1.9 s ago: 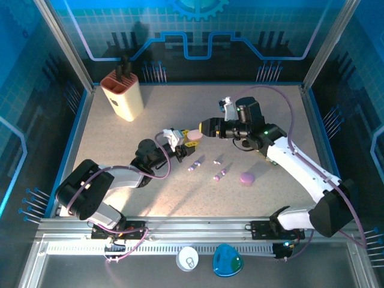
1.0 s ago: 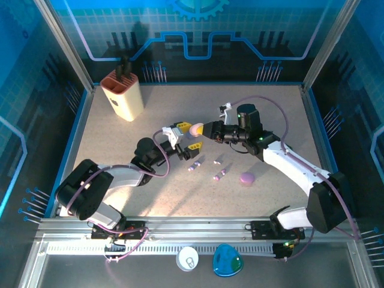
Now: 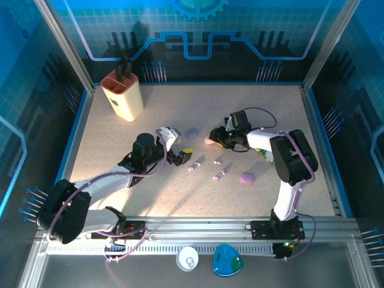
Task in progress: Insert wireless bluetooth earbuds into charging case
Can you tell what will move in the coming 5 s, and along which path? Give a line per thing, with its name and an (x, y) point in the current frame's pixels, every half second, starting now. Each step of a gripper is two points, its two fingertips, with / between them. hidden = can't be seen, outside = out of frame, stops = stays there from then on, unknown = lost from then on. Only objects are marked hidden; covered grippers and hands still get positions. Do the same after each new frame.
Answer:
lavender charging case: (192, 134) (192, 134) hidden (192, 134) (192, 134) (193, 134) (193, 134) (194, 134) (197, 132) (200, 129) (205, 125)
robot's left gripper: (177, 132)/(192, 147) (183, 123)/(197, 138) (188, 122)/(198, 133) (189, 127)/(198, 137) (192, 130)/(198, 136) (192, 131)/(198, 135) (190, 121)/(197, 120) (194, 132)/(196, 125) (197, 131)/(198, 124) (199, 128)/(199, 121) (192, 126)/(195, 113)
robot's right gripper: (211, 137)/(217, 141) (220, 132)/(230, 135) (234, 147)/(245, 151) (236, 147)/(247, 151) (240, 147)/(251, 152) (240, 146)/(252, 149) (228, 141)/(239, 140) (208, 137)/(219, 131) (199, 131)/(209, 125) (198, 128)/(202, 126) (206, 126)/(210, 124)

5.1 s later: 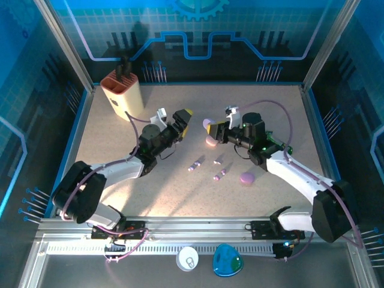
lavender charging case: (209, 124) (217, 128) (215, 128) (209, 131) (205, 134) (206, 135) (206, 135) (206, 135) (204, 137) stops
robot's left gripper: (188, 122)/(192, 112) (193, 116)/(199, 126) (201, 122)/(201, 143) (212, 131)/(209, 149) (211, 132)/(209, 147) (211, 131)/(210, 144) (211, 132)/(210, 143) (211, 134)/(210, 142) (208, 135)/(207, 143) (204, 139)/(204, 146) (203, 139)/(203, 147)
robot's right gripper: (210, 124)/(214, 123) (219, 126)/(221, 128) (218, 125)/(218, 128) (209, 129)/(208, 132) (209, 130)/(207, 133) (209, 131)/(208, 135) (209, 132)/(208, 135) (209, 132)/(208, 136) (220, 126)/(220, 132) (205, 144)/(215, 129) (205, 141)/(217, 125)

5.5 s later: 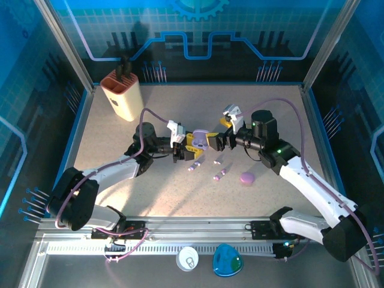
lavender charging case: (200, 140) (197, 136) (190, 132) (188, 133) (187, 135) (185, 136) stops
robot's left gripper: (203, 141)/(203, 149) (200, 139)/(201, 146) (191, 133)/(194, 140) (188, 135)/(191, 142) (186, 137)/(189, 143) (187, 138)/(189, 145) stops
robot's right gripper: (208, 131)/(222, 120) (216, 135)/(228, 123) (218, 147)/(230, 144) (199, 152)/(211, 151) (186, 155)/(196, 154) (188, 161)/(197, 159) (192, 164)/(198, 164) (195, 164)/(198, 164) (204, 157)/(208, 157) (230, 151)/(233, 152) (235, 152)/(238, 152)

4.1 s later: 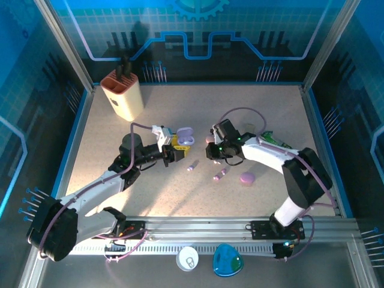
lavender charging case: (185, 137) (186, 137) (187, 138) (189, 141) (190, 144) (190, 145) (189, 143) (188, 140) stops
lavender earbud: hidden hidden hidden hidden hidden (194, 148) (193, 146) (192, 143) stops
robot's left gripper: (187, 139)/(190, 146) (187, 139)/(190, 146) (187, 140)/(191, 146) (189, 142)/(192, 149) (191, 147)/(193, 154) (191, 149)/(193, 155) (191, 147)/(193, 154) (190, 142)/(192, 149) (189, 139)/(191, 146) stops
robot's right gripper: (209, 153)/(212, 153) (232, 152)/(234, 152) (236, 152)/(239, 152) (225, 148)/(228, 148) (209, 144)/(211, 143) (196, 143)/(197, 141) (194, 145)/(197, 143) (203, 141)/(211, 134) (206, 151)/(213, 151) (189, 169)/(196, 170) (186, 168)/(192, 170)

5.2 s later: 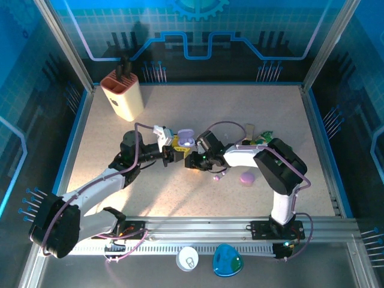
lavender charging case: (186, 139) (173, 130) (152, 116) (151, 115) (150, 114) (149, 114) (148, 113) (148, 114) (148, 114) (149, 114) (165, 121)
lavender earbud: (190, 141) (178, 131) (157, 118) (156, 116) (154, 116) (154, 115) (153, 115) (153, 115) (153, 116) (154, 116) (170, 122)
lavender earbud: hidden (189, 166) hidden hidden hidden hidden (198, 163) (198, 163) (198, 163) (199, 163) hidden
robot's left gripper: (187, 140)/(189, 147) (174, 131)/(178, 137) (154, 118)/(160, 122) (152, 117)/(158, 121) (151, 117)/(157, 120) (147, 116)/(153, 119) (149, 116)/(155, 119) (150, 117)/(156, 120) (151, 117)/(156, 120) (151, 117)/(156, 120) (169, 123)/(174, 128)
robot's right gripper: (186, 164)/(192, 165) (189, 158)/(196, 159) (182, 162)/(194, 156) (186, 165)/(197, 157) (196, 161)/(207, 153) (194, 157)/(205, 152) (193, 157)/(201, 155) (195, 158)/(201, 157) (196, 158)/(201, 158) (198, 159)/(200, 159) (204, 147)/(207, 146)

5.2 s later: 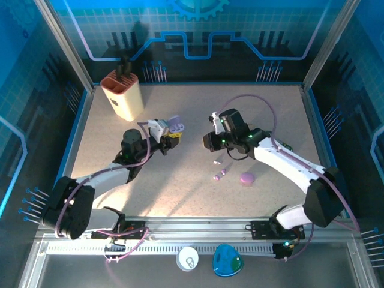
lavender charging case: (175, 125) (190, 130) (194, 133) (195, 133) (196, 133) (197, 133) (198, 132) (198, 132) (199, 131) (210, 134) (224, 144)
robot's left gripper: (176, 126)/(181, 131) (192, 132)/(196, 139) (197, 134)/(202, 140) (198, 133)/(202, 139) (199, 132)/(203, 138) (198, 132)/(203, 139) (198, 133)/(202, 140) (199, 130)/(203, 136) (200, 129)/(204, 135) (198, 126)/(206, 138) (195, 133)/(205, 153)
robot's right gripper: (206, 139)/(209, 139) (199, 130)/(202, 129) (197, 131)/(199, 130) (195, 131)/(199, 130) (195, 130)/(201, 129) (202, 124)/(207, 123) (197, 122)/(202, 122) (202, 123)/(213, 123) (200, 128)/(206, 131) (205, 128)/(207, 129) (235, 143)/(237, 145)

